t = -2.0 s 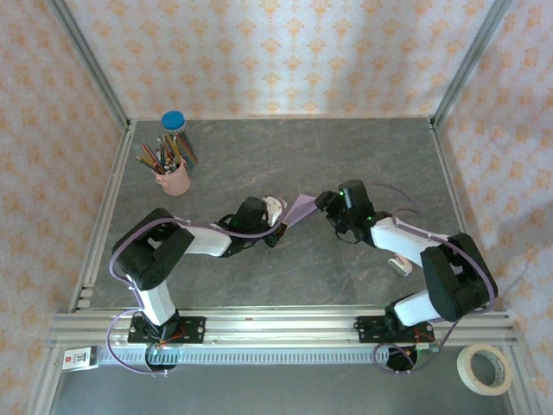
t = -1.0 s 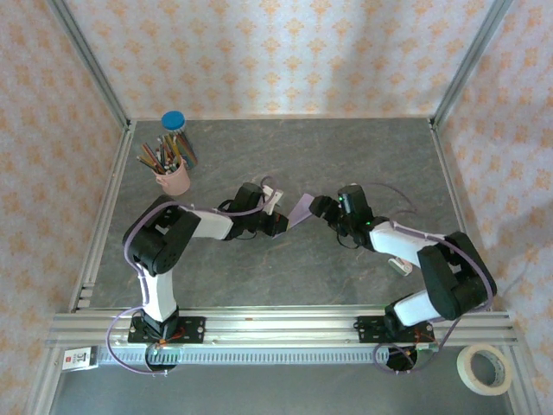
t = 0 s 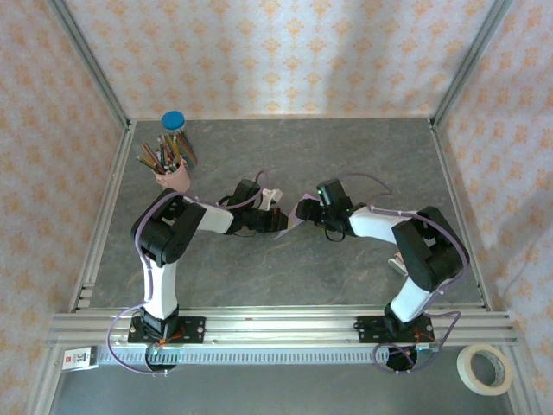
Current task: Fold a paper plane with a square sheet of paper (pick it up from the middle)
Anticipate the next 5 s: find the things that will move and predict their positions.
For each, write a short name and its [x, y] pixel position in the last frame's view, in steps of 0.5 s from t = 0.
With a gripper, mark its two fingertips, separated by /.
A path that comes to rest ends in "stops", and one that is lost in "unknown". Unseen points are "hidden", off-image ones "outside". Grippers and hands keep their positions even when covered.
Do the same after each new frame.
robot's left gripper: [291, 225]/[291, 225] [290, 225]/[292, 225] [285, 223]/[291, 223] [280, 227]/[287, 227] stops
robot's right gripper: [300, 212]/[318, 218] [302, 213]/[319, 218] [302, 215]/[319, 220] [302, 215]/[319, 220] [302, 215]/[319, 220] [303, 215]/[320, 220] [303, 212]/[319, 217] [296, 202]/[310, 206] [291, 208]/[299, 210] [298, 208]/[306, 210] [301, 208]/[309, 211]

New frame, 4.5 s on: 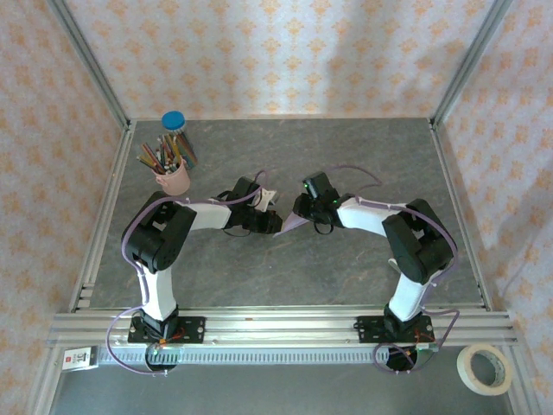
robot's left gripper: [280, 228]/[282, 228] [280, 228]/[282, 228] [280, 228]/[282, 228] [280, 228]/[282, 228] [274, 217]/[279, 218] [290, 219]/[292, 219] [294, 221]/[294, 221] [293, 222]/[293, 222] [291, 222]/[291, 222] [287, 226]/[287, 226] [280, 232]/[280, 232]

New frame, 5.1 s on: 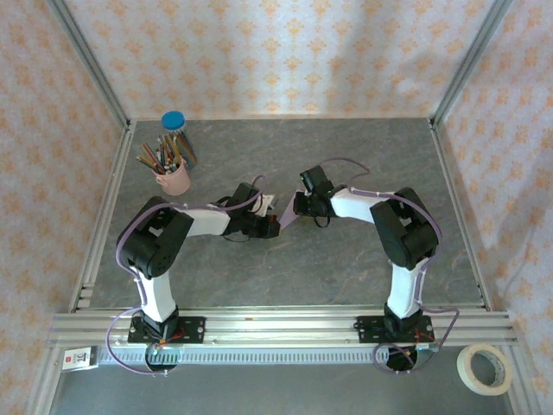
robot's left gripper: [279, 234]/[279, 234] [270, 244]/[270, 244] [278, 224]/[278, 224] [284, 223]/[284, 223] [282, 226]/[282, 226] [282, 225]/[282, 225] [287, 215]/[287, 215] [287, 219]/[287, 219] stops
robot's right gripper: [299, 208]/[303, 209] [298, 208]/[302, 209] [294, 210]/[298, 210] [291, 211]/[295, 211] [295, 206]/[299, 207] [298, 206]/[302, 207] [298, 206]/[302, 206] [298, 206]/[301, 206] [291, 211]/[291, 211] [291, 213]/[291, 213] [304, 198]/[304, 198]

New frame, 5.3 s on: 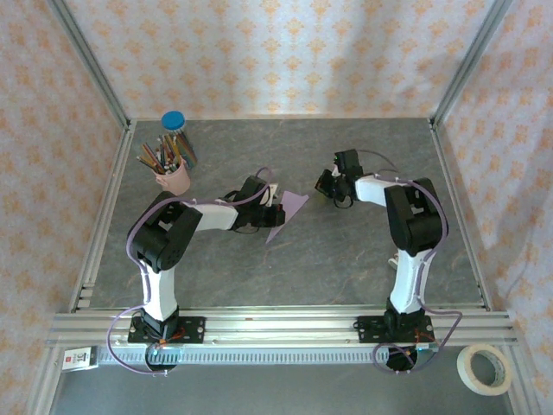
robot's left gripper: [283, 220]/[283, 220] [284, 220]/[284, 220] [289, 216]/[289, 216] [293, 220]/[293, 220] [281, 231]/[281, 231] [265, 233]/[271, 233] [232, 205]/[258, 203] [219, 215]/[246, 210] [221, 220]/[248, 214] stops
robot's right gripper: [317, 187]/[317, 187] [293, 203]/[293, 203] [293, 206]/[293, 206] [293, 206]/[293, 206] [292, 206]/[292, 206] [292, 204]/[293, 205] [278, 190]/[296, 196] [272, 205]/[298, 212] [278, 210]/[303, 216] [286, 210]/[303, 214] [294, 211]/[300, 213]

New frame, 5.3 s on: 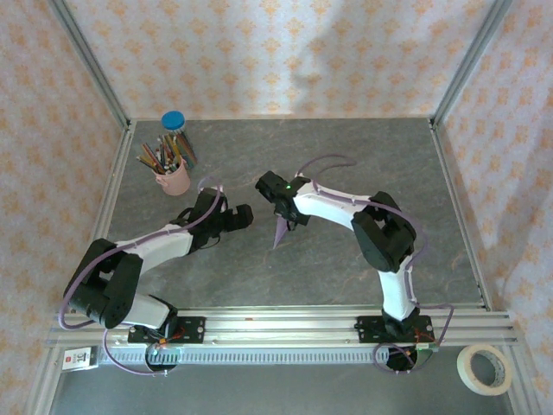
purple paper plane: [284, 216] [274, 203] [263, 206] [268, 217] [274, 218] [276, 218] [275, 219] [274, 214] [274, 211] [275, 214] [276, 216]
robot's left gripper: [221, 219]/[247, 213] [218, 207]/[242, 197] [209, 195]/[232, 183] [226, 203]/[244, 193] [245, 216]/[259, 209] [259, 216]/[268, 213] [258, 217]/[263, 215] [259, 210]/[259, 210] [254, 210]/[254, 210] [254, 216]/[254, 215] [252, 210]/[259, 207]
robot's right gripper: [297, 212]/[297, 212] [279, 186]/[279, 186] [266, 199]/[266, 199] [278, 214]/[278, 214] [288, 214]/[288, 214] [289, 216]/[289, 216] [289, 216]/[289, 216] [289, 211]/[289, 211] [289, 207]/[289, 207] [293, 215]/[293, 215] [292, 217]/[292, 217]

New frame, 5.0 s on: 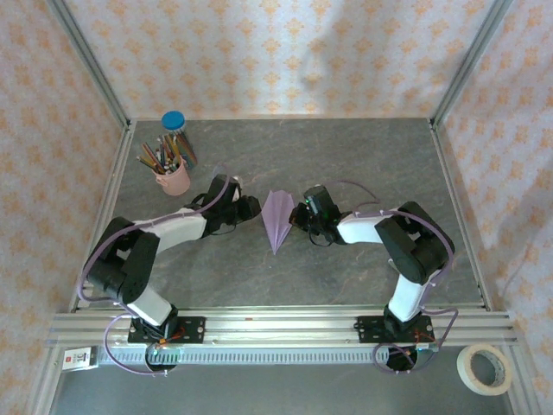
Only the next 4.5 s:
robot's left gripper: [252, 210]/[259, 207] [263, 216]/[271, 214] [263, 222]/[273, 220] [267, 230]/[278, 228] [274, 230]/[285, 228] [273, 231]/[284, 230] [272, 230]/[280, 230] [272, 231]/[278, 230] [271, 228]/[277, 228] [272, 226]/[273, 226]
robot's right gripper: [292, 217]/[292, 217] [291, 217]/[291, 217] [291, 216]/[291, 216] [291, 216]/[291, 216] [290, 217]/[290, 217] [287, 214]/[287, 214] [288, 214]/[288, 214] [287, 215]/[287, 215] [287, 214]/[288, 215] [286, 205]/[296, 211]

